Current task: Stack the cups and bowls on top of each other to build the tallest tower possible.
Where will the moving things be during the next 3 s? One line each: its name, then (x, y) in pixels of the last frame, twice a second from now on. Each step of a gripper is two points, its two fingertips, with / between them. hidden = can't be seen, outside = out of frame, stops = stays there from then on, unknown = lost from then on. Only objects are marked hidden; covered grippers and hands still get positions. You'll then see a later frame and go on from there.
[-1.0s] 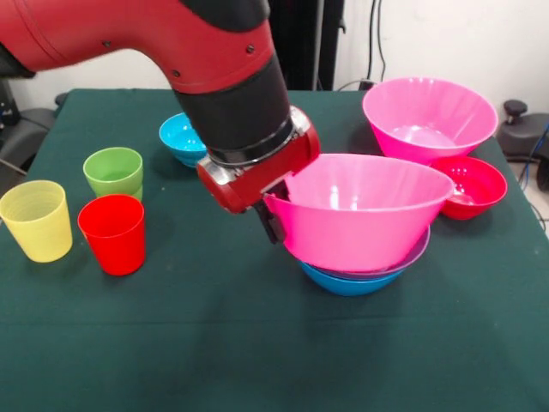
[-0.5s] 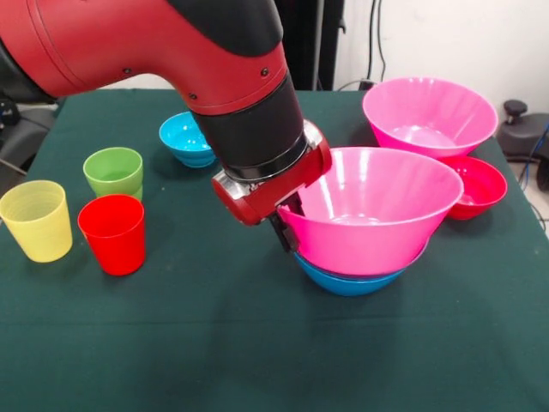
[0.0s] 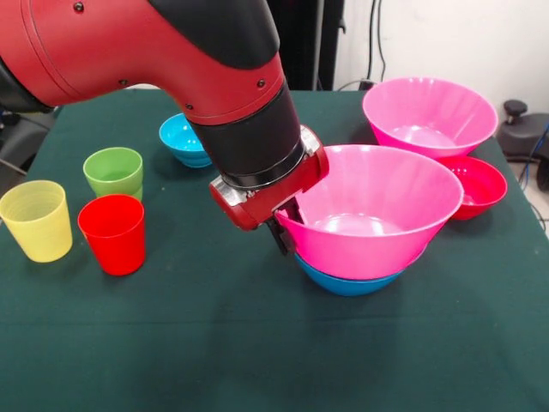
large pink bowl: (367, 209) (368, 209) (367, 200) (364, 190) stops
gripper: (303, 245)/(303, 245) (303, 242)/(303, 242) (297, 226)/(297, 226) (295, 216)/(295, 216) stops

